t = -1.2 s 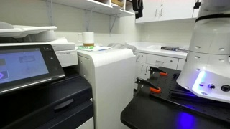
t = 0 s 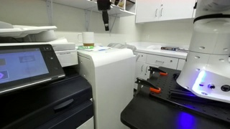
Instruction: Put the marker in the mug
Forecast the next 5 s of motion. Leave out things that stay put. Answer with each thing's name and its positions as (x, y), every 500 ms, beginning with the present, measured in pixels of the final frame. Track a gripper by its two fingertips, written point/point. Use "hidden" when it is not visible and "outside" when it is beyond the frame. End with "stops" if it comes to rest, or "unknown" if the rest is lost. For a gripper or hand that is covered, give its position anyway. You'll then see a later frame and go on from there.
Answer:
green and white marker: (84, 48) (84, 48) (84, 48) (85, 48) (87, 47) (87, 41) (87, 30) (87, 19) (86, 16) (84, 15) (80, 17)
gripper: (107, 30)/(108, 31) (93, 38)/(94, 39) (85, 45)/(86, 46) (82, 48)/(82, 48) (87, 48)/(87, 48) (85, 42)/(85, 42) (85, 29)/(86, 29) (87, 17)/(88, 17) (86, 18)/(87, 17) (83, 13)/(84, 12) (80, 16)/(81, 16)

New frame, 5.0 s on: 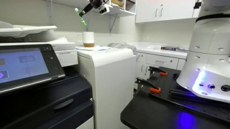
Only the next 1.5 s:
green and white marker: (80, 17) (83, 23) (86, 30) (88, 37)
gripper: (80, 16)/(81, 16) (82, 22)/(83, 22) (85, 27)/(85, 27) (87, 23)/(88, 22)

